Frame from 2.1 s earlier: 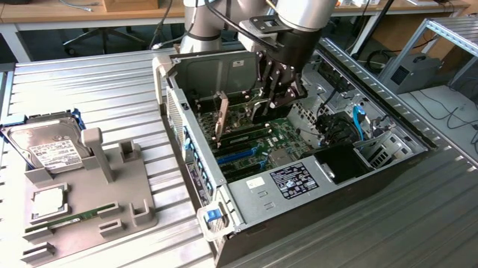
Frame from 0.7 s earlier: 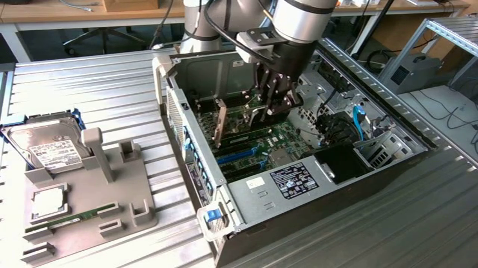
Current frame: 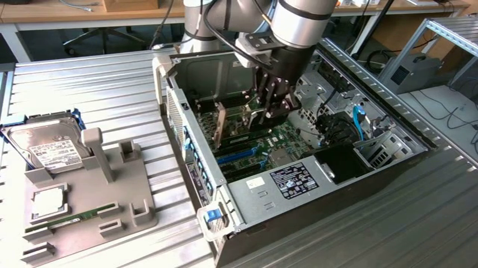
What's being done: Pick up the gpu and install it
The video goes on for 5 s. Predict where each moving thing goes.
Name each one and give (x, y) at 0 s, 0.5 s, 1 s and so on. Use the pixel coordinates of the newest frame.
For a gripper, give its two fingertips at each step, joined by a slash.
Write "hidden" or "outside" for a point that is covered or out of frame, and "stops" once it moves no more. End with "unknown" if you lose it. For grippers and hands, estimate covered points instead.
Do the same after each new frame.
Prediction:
graphics card with metal bracket: (258, 117) (257, 120) (256, 122) (255, 124) (255, 127) (253, 129) (252, 131) (250, 133) (249, 134) stops
gripper: (261, 114)/(265, 120) (260, 117)/(264, 123) (259, 119)/(262, 125) (258, 120)/(262, 126) (259, 122)/(263, 128) (257, 125)/(261, 131) (256, 127)/(260, 133) (254, 130)/(258, 136) (253, 130)/(257, 136) stops

